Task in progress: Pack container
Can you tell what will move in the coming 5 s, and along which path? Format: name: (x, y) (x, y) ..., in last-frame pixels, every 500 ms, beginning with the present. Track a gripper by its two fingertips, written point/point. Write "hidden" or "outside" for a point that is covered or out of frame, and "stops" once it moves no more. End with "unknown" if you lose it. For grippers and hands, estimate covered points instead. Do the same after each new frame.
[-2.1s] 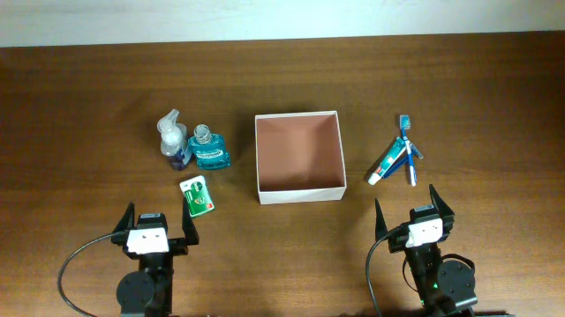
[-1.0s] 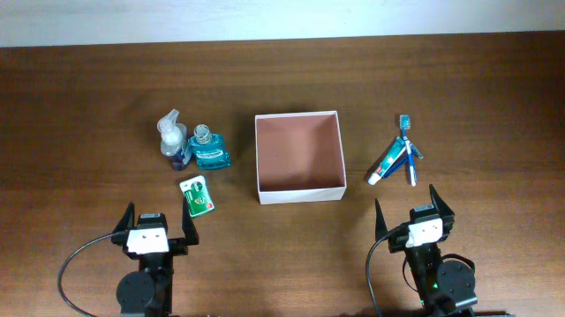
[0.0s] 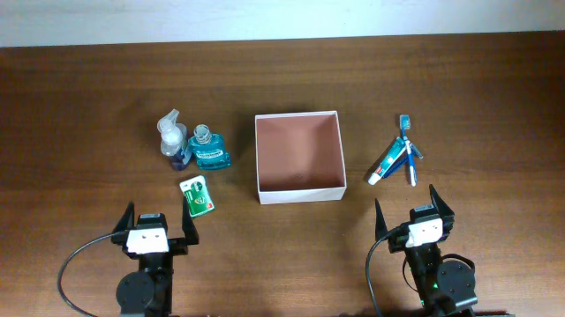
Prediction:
robot's left gripper: (135, 203)/(184, 199) (165, 191)/(213, 204) (134, 125)/(190, 136) (152, 122)/(201, 132) (167, 134)/(208, 134) (195, 131)/(231, 132) (182, 131)/(218, 127) (191, 130)/(214, 128) (191, 135)/(214, 132) (189, 134)/(215, 131) (193, 131)/(214, 128)

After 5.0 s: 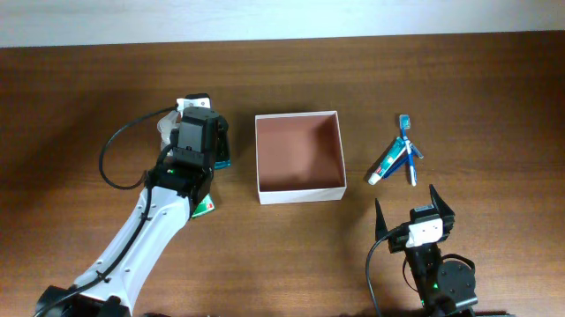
teal mouthwash bottle: (210, 149) (210, 133) (234, 105) (275, 106) (281, 120) (278, 123) (274, 125) stops
robot's left gripper: (191, 131)/(216, 128) (197, 124)/(210, 122) (202, 76)/(217, 75) (262, 77)/(276, 77) (270, 89)/(283, 89) (268, 94)/(281, 94) (267, 98)/(279, 98) (260, 95)/(284, 95) (223, 84)/(259, 90) (135, 111)/(176, 113) (156, 123)/(188, 126)

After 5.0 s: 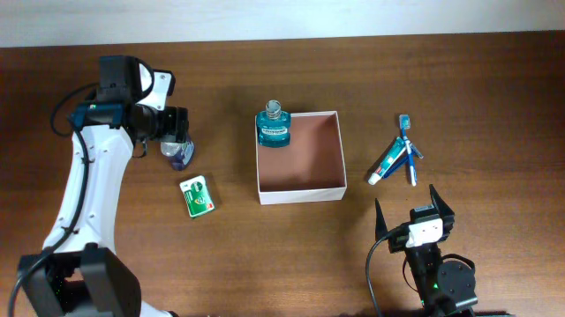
clear pump bottle with purple liquid: (175, 143) (175, 143) (177, 142) (188, 137) (198, 131) (250, 143) (277, 152) (280, 151) (276, 158) hidden hidden
robot's left gripper: (155, 123)/(187, 126) (162, 126)/(188, 129) (169, 125)/(184, 126) (170, 122)/(181, 123) (175, 104)/(186, 106) (251, 103)/(260, 105) (275, 115)/(284, 116) (276, 116)/(285, 116) (274, 126)/(282, 126) (270, 133)/(280, 134) (265, 138)/(280, 140)

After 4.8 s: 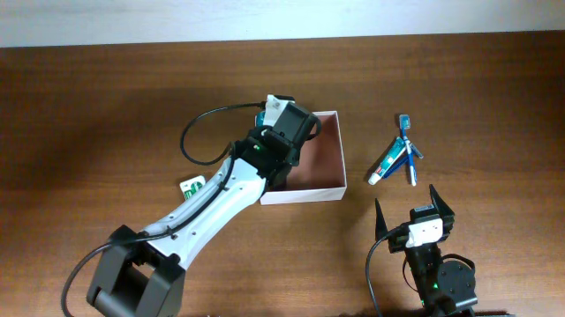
green and white soap box: (197, 196) (197, 196) (197, 196) (197, 196) (197, 196) (197, 196) (196, 197) (196, 197) (222, 122) (317, 114) (317, 132)
robot's left gripper: (265, 136)/(281, 137) (261, 127)/(279, 128) (236, 140)/(253, 140) (171, 171)/(203, 154) (175, 198)/(212, 178) (175, 209)/(210, 191) (184, 206)/(210, 195) (188, 203)/(206, 197) (208, 128)/(230, 125) (302, 107)/(325, 111) (305, 128)/(327, 131)

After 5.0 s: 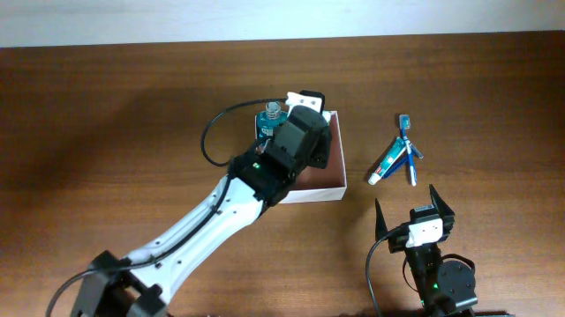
green and white soap box: (317, 132) (309, 165) stops
robot's left gripper: (305, 128)/(327, 131) (296, 133)/(333, 139) (234, 101)/(279, 100) (116, 130)/(168, 114) stops
robot's right gripper: (379, 200)/(425, 188) (379, 200)/(425, 188) (379, 200)/(425, 188) (379, 200)/(425, 188) (375, 200)/(421, 186) (389, 182)/(439, 161) (363, 153)/(403, 128) (411, 138)/(452, 132) (411, 160)/(436, 156) (404, 175)/(420, 173) (405, 173)/(412, 172)

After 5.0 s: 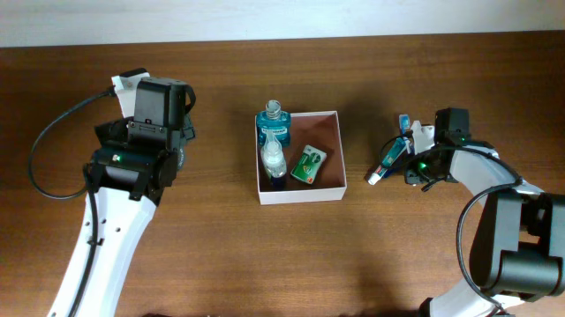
blue and white toothbrush: (408, 150) (408, 150) (409, 150) (408, 149) (405, 142) (406, 112) (362, 117) (319, 133) (312, 142) (316, 153) (331, 157)
robot's right gripper: (405, 173)/(412, 172) (413, 166)/(413, 166) (412, 167)/(417, 166) (407, 171)/(415, 170) (409, 173)/(409, 173) (412, 152)/(412, 152) (351, 154)/(351, 153) (328, 163)/(329, 163) (322, 170)/(322, 170) (308, 175)/(340, 158) (381, 148)/(420, 149)

